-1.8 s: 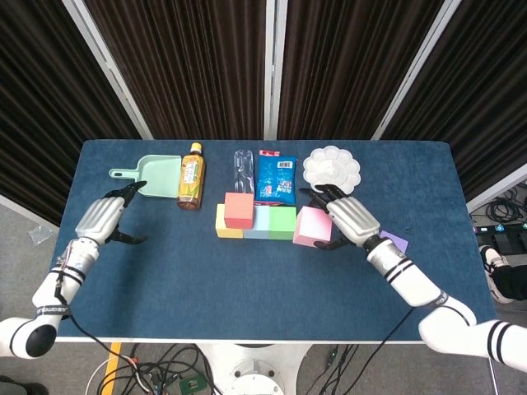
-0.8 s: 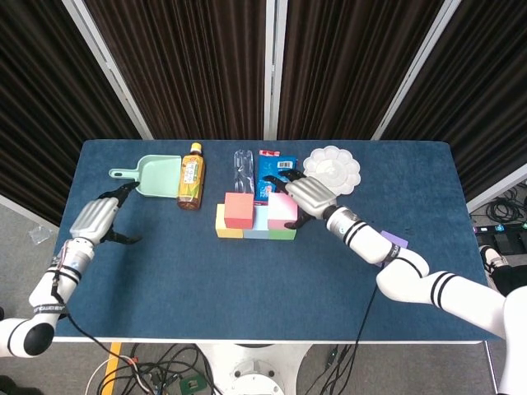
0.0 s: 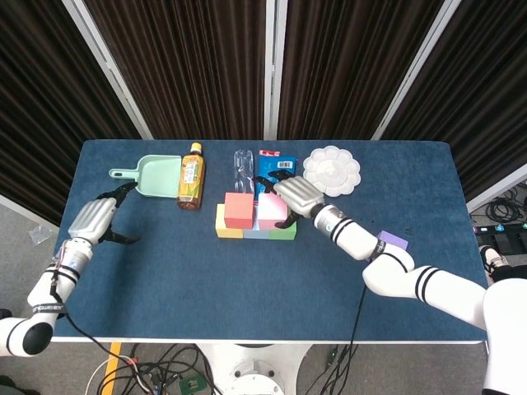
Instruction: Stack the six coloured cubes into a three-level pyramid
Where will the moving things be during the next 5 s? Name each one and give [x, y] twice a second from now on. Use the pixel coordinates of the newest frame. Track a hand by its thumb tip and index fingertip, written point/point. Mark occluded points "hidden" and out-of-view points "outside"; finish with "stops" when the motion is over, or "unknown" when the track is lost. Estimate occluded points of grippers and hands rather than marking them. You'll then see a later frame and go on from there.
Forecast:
left robot hand: [139, 239]/[137, 182] [139, 239]/[137, 183] [139, 239]/[137, 184] [138, 239]/[136, 184] [138, 239]/[135, 184] [138, 240]/[134, 186] [137, 241]/[134, 185] [134, 241]/[131, 184] [135, 244]/[132, 187] [136, 249]/[134, 192] [136, 248]/[133, 192]
right robot hand: [275, 225]/[254, 178] [272, 225]/[250, 179] [271, 224]/[248, 179] [270, 225]/[247, 179] [269, 225]/[246, 180] [269, 225]/[246, 180] [273, 225]/[251, 179] [319, 233]/[300, 182] [374, 255]/[362, 201] [384, 269]/[383, 215] [376, 264]/[371, 214]

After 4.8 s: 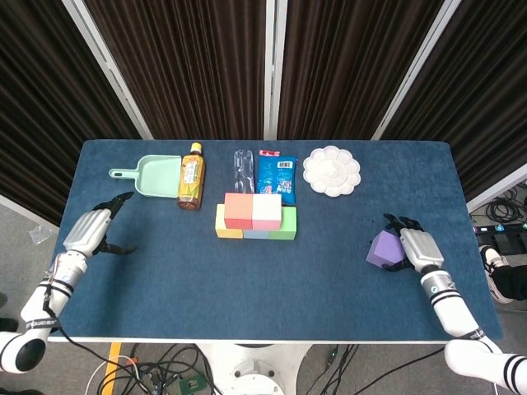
purple cube: [387, 251] [361, 245] [339, 240] [339, 240] [339, 240] [340, 231] [331, 217] [289, 200] [263, 195] [253, 196] [250, 198]
left robot hand: [137, 249]/[133, 193] [136, 247]/[132, 191] [135, 246]/[131, 190] [136, 246]/[132, 190] [135, 246]/[130, 190] [133, 245]/[127, 189] [131, 245]/[126, 188] [130, 246]/[123, 189] [127, 246]/[123, 189] [127, 256]/[127, 202] [128, 262]/[130, 206]
right robot hand: [383, 267]/[384, 215] [361, 259]/[347, 212] [343, 255]/[318, 212] [346, 257]/[323, 213] [344, 255]/[319, 214] [343, 246]/[318, 203] [334, 233]/[310, 186] [292, 215]/[266, 167] [263, 210]/[238, 163] [252, 210]/[228, 165] [251, 213]/[226, 167]

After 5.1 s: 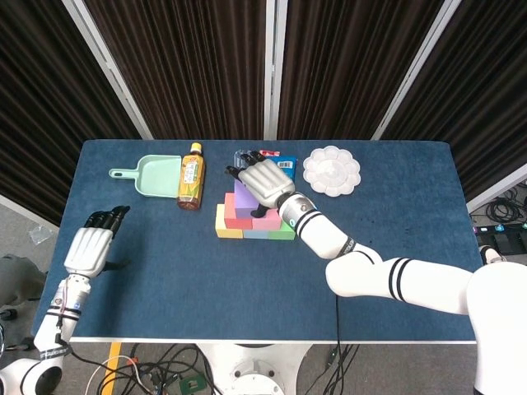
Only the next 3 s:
left robot hand: [128, 263]/[130, 207] [129, 263]/[130, 207] [130, 263]/[130, 207] [130, 263]/[129, 208] [130, 263]/[129, 208] [128, 263]/[127, 207] [106, 260]/[98, 202]
right robot hand: [251, 213]/[226, 168] [251, 213]/[226, 168] [251, 213]/[227, 167] [250, 214]/[226, 168] [250, 215]/[225, 167] [255, 215]/[229, 165] [294, 213]/[278, 158]

